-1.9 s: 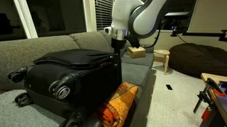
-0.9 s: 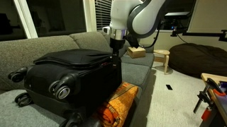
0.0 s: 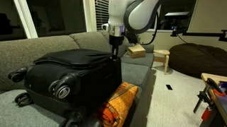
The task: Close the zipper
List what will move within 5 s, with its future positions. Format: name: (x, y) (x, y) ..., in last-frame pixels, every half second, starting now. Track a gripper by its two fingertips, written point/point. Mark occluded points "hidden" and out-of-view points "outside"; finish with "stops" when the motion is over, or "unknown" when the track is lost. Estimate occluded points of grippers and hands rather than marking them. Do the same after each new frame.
black zipper pull: (114, 60) (114, 60) (113, 60) (111, 60) (109, 60) (106, 62) (103, 63) (100, 65) (96, 66) (91, 68) (86, 70)
gripper: (114, 60)/(114, 63) (114, 61)/(114, 62) (114, 61)/(114, 62) (113, 59)/(113, 61) (109, 61)/(109, 62) (108, 62)/(108, 63) (104, 64)/(104, 66) (102, 64)/(102, 67) (99, 65)/(99, 68) (90, 66)/(90, 69) (86, 68)/(86, 72)

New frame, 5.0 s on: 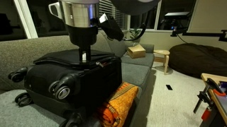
silver zipper pull: (100, 64) (100, 64) (100, 64) (100, 64) (100, 64) (101, 65) (102, 65) (101, 66) (100, 67) (96, 69) (96, 69)
gripper: (86, 68)/(86, 72) (89, 63)/(89, 74) (96, 57)/(94, 71) (102, 59)/(99, 71) (105, 61)/(100, 71) (103, 66)/(101, 71) (103, 66)/(102, 69) (103, 67)/(102, 69) (101, 68)/(100, 70) (96, 70)/(96, 73) (95, 70)/(95, 73)

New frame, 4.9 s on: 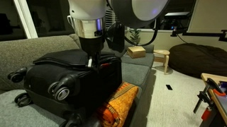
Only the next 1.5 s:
gripper: (96, 70)/(95, 73) (94, 70)/(94, 73) (93, 69)/(91, 77) (95, 63)/(90, 78)

